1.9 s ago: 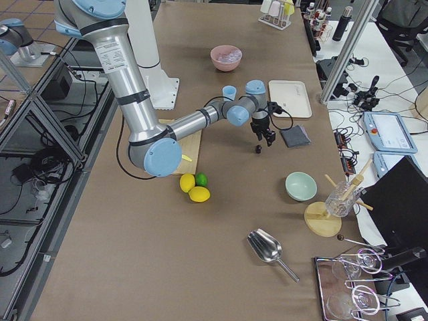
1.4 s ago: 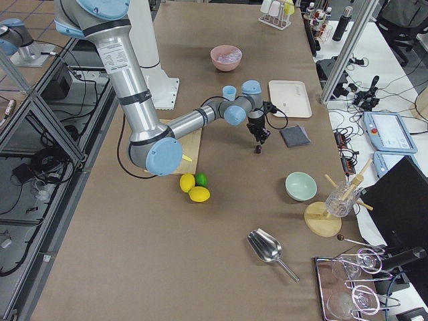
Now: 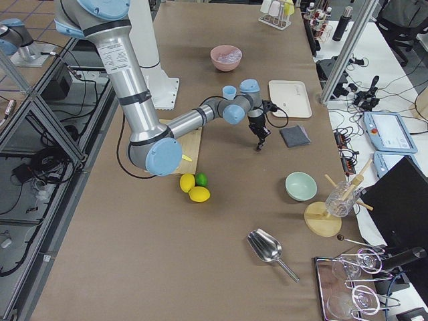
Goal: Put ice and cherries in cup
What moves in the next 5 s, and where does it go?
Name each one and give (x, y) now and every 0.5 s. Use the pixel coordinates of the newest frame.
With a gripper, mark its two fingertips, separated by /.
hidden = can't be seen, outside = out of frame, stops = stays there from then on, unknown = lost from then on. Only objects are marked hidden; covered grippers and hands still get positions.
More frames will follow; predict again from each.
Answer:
dark cherries: (258, 148) (248, 126) (238, 104) (232, 91) (230, 89) (229, 86) (228, 86) (228, 88) (228, 90) hidden hidden
robot's right gripper: (262, 141)/(262, 141) (256, 118)/(256, 118) (241, 94)/(241, 94) (230, 88)/(229, 88) (227, 83)/(227, 83) (229, 82)/(229, 83) (230, 86)/(230, 86) (228, 88)/(228, 88) (227, 89)/(227, 90) (229, 87)/(228, 93) (231, 86)/(229, 97)

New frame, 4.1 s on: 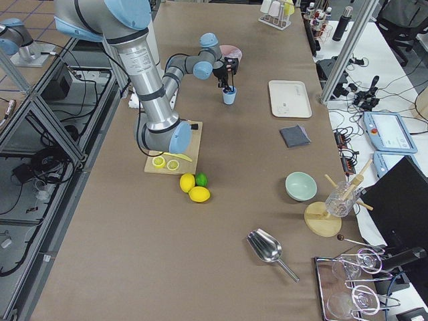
robot's left gripper: outside outside outside outside outside/(232, 3) outside/(229, 3) outside/(227, 3) stops
robot's right gripper: (227, 89)/(227, 89) (229, 87)/(228, 95) (233, 86)/(232, 98) (242, 89)/(242, 101) (250, 113)/(255, 127) (242, 159)/(250, 177) (217, 199)/(220, 222) (206, 216)/(205, 241) (202, 218)/(201, 243) (208, 209)/(208, 233) (208, 201)/(209, 225)

